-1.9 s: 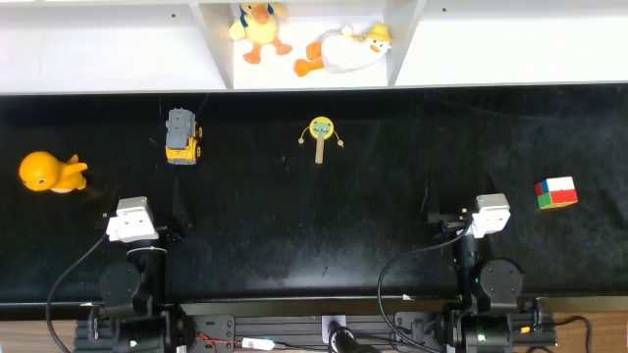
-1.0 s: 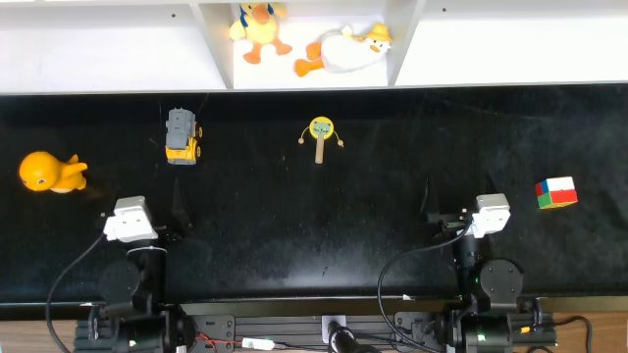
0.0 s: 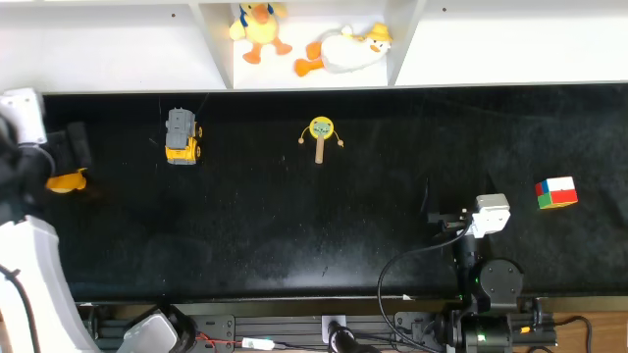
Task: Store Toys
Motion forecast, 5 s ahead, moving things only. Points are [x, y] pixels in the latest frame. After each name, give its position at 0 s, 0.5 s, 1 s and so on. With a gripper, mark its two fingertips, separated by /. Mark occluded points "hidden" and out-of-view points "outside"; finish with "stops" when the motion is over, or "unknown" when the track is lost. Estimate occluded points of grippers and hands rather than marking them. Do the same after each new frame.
orange dinosaur toy: [53, 173] [53, 173] [53, 173] [53, 173] [55, 167] [57, 160] [59, 153] [56, 121] [54, 90] [55, 70] [63, 67]
left gripper: [15, 136]/[78, 126] [0, 172]/[41, 155] [7, 173]/[52, 158] [13, 174]/[63, 161] [15, 171]/[61, 159] [15, 167]/[56, 155] [16, 163]/[51, 152] [13, 131]/[48, 119] [10, 99]/[44, 86] [14, 77]/[47, 65] [26, 73]/[60, 60]

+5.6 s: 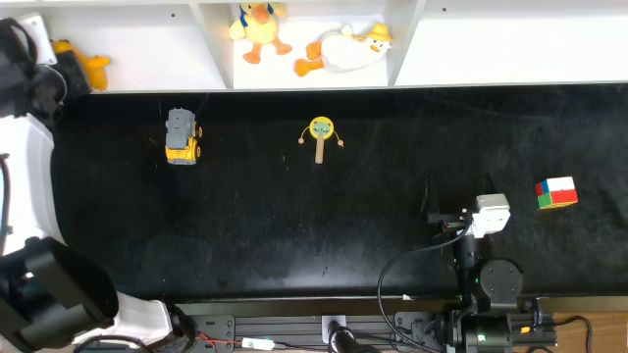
yellow and grey toy truck: [182, 136] [182, 136] [182, 136] [182, 136] [182, 136] [182, 136] [182, 136] [183, 140] [184, 147] [185, 154] [184, 124]
left gripper: [41, 67]/[76, 54] [43, 63]/[77, 50] [41, 62]/[81, 48] [38, 62]/[84, 48] [35, 63]/[88, 47] [60, 94]/[116, 82] [84, 125]/[144, 117] [109, 140]/[164, 135] [133, 144]/[180, 140] [158, 148]/[195, 146] [162, 117]/[197, 115]

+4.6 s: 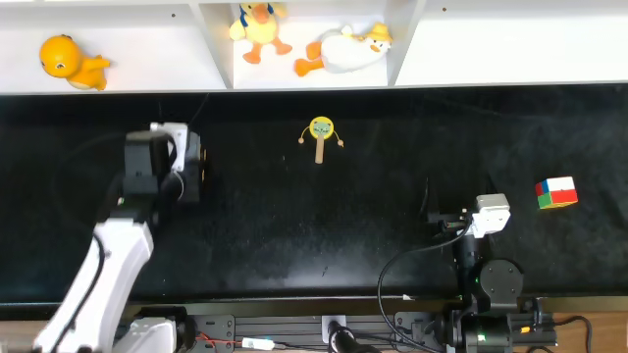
yellow and grey toy truck: [185, 155] [184, 116] [183, 76] [184, 63] stops
left gripper: [163, 149]/[198, 147] [162, 109]/[196, 107] [160, 69]/[195, 66] [150, 77]/[204, 74] [143, 118]/[201, 114] [138, 164]/[195, 159] [137, 182]/[192, 177] stops
right gripper: [429, 176]/[488, 173] [429, 176]/[488, 173] [429, 176]/[488, 173] [429, 176]/[488, 173] [429, 176]/[488, 173] [429, 176]/[488, 173] [427, 181]/[486, 179] [424, 190]/[484, 190] [381, 180]/[440, 186] [309, 153]/[361, 167] [296, 147]/[339, 160]

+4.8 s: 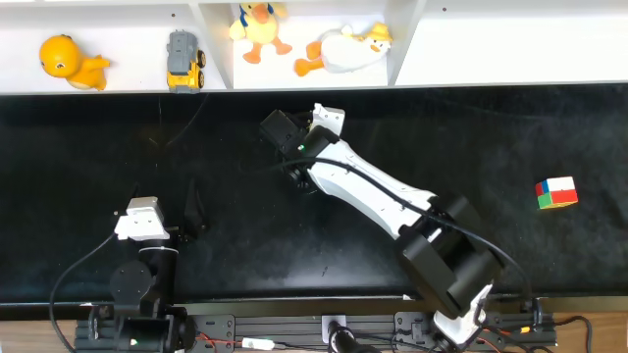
yellow rattle drum: [321, 137] [323, 140] [325, 143] [328, 145] hidden [458, 72] [448, 59] hidden [440, 51] stops
right gripper: [292, 146]/[341, 161] [301, 149]/[337, 160] [310, 151]/[332, 158] [319, 154]/[327, 157] [408, 178]/[416, 182] [452, 124]/[461, 126] [446, 68]/[455, 68] [422, 66]/[460, 62] [418, 126]/[479, 120] [429, 168]/[491, 161] [435, 171]/[499, 166]

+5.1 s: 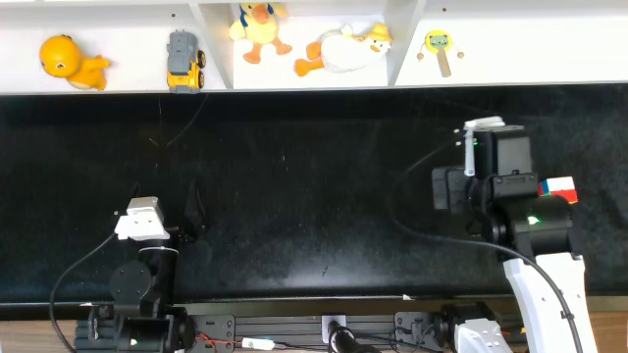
multicoloured puzzle cube: [556, 192] [556, 192] [556, 192] [556, 192] [558, 193] [562, 188] [565, 140] [561, 84] [538, 54] [540, 60] [540, 60]
right gripper: [437, 171]/[500, 166] [537, 169]/[595, 182] [535, 198]/[590, 204] [532, 193]/[585, 201] [532, 189]/[583, 199] [543, 186]/[580, 196] [548, 138]/[581, 148] [545, 82]/[578, 91] [522, 48]/[559, 58] [507, 60]/[561, 70] [470, 116]/[531, 120]

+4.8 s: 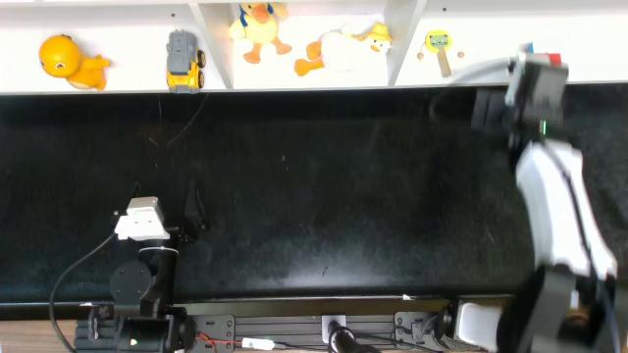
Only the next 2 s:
right gripper: [479, 91]/[538, 97] [457, 152]/[520, 154] [446, 192]/[510, 192] [457, 179]/[519, 180] [457, 179]/[519, 180]

